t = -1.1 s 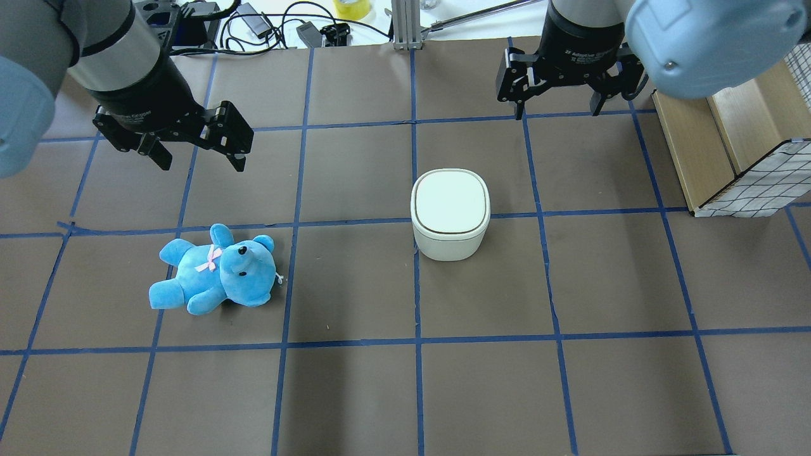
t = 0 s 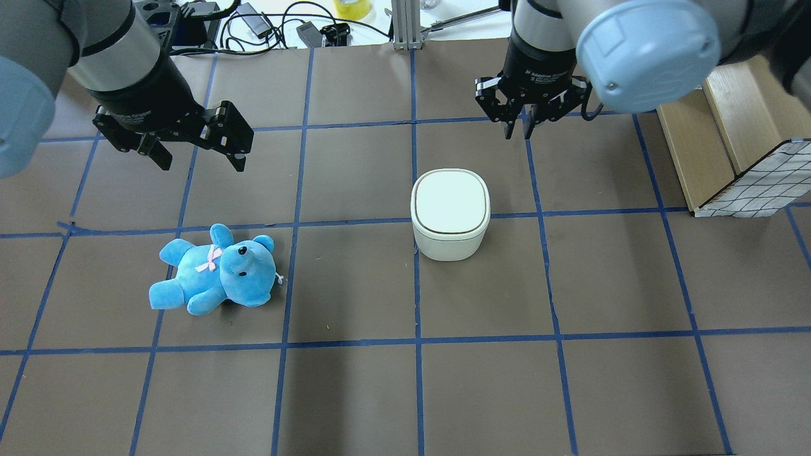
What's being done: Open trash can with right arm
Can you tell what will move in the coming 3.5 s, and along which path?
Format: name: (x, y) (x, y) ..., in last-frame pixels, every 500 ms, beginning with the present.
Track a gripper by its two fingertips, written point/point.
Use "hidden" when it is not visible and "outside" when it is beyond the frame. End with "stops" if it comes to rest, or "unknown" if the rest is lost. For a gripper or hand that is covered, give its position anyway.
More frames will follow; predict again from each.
white trash can lid: (450, 201) (450, 201) (450, 201) (450, 203) (450, 201) (447, 197) (441, 193) (436, 188)
robot's right gripper: (507, 134)/(526, 134) (475, 169)/(475, 169) (472, 199)/(473, 199) (473, 204)/(473, 204) (475, 186)/(475, 186) (480, 131)/(502, 133) (499, 90)/(567, 91) (526, 85)/(597, 84)

